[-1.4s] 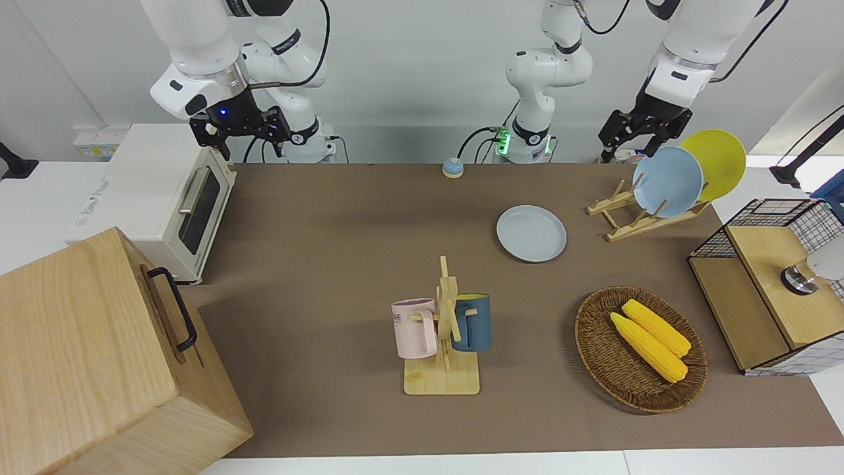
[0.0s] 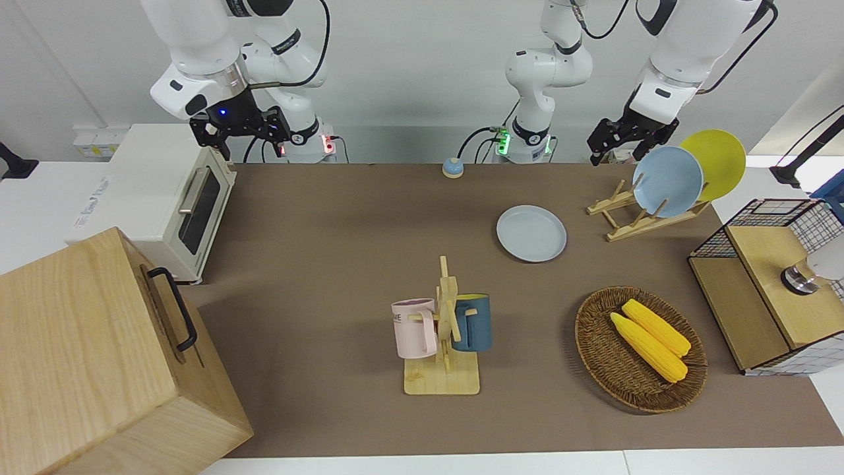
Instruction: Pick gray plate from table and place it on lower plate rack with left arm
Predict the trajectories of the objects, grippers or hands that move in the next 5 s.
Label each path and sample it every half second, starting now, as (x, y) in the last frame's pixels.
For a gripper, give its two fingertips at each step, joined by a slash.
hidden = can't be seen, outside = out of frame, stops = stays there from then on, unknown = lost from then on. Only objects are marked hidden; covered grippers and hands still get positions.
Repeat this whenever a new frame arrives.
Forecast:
gray plate: (531, 234) (531, 234) (531, 234) (531, 234) (532, 234) (532, 234) (533, 234) (536, 231) (546, 217) (563, 192) (599, 180)
robot's left gripper: (596, 163)/(635, 158) (587, 185)/(623, 179) (569, 209)/(601, 202) (557, 222)/(586, 215) (552, 229)/(580, 223) (560, 229)/(565, 228) (561, 228)/(563, 228) (564, 227)/(565, 227) (580, 204)/(581, 204) (595, 175)/(596, 175) (637, 160)/(638, 160)

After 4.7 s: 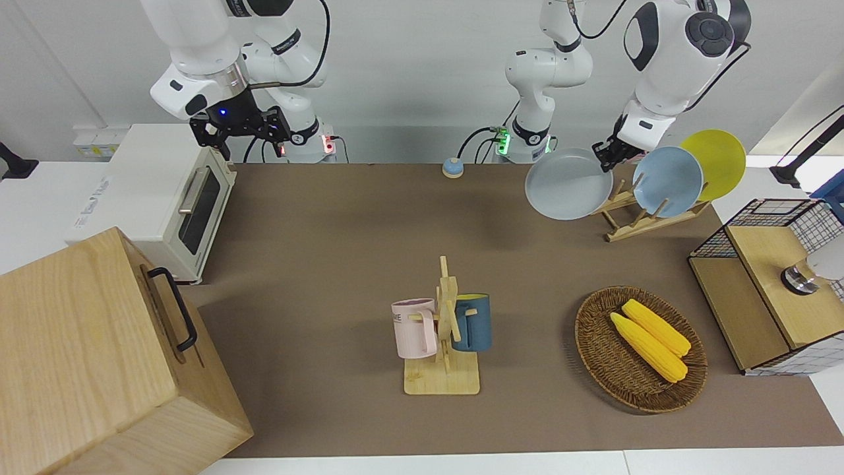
gray plate: (568, 183) (614, 178) (638, 179) (650, 182) (642, 188) (634, 196) (629, 199) stops
robot's left gripper: (607, 168)/(608, 168) (652, 155)/(653, 155) (671, 151)/(673, 150) (677, 151)/(678, 150) (666, 157)/(667, 156) (652, 166)/(653, 164) (647, 169)/(649, 167) (636, 180)/(657, 157) (627, 178)/(661, 155) (601, 174)/(640, 158) (605, 157)/(645, 155)

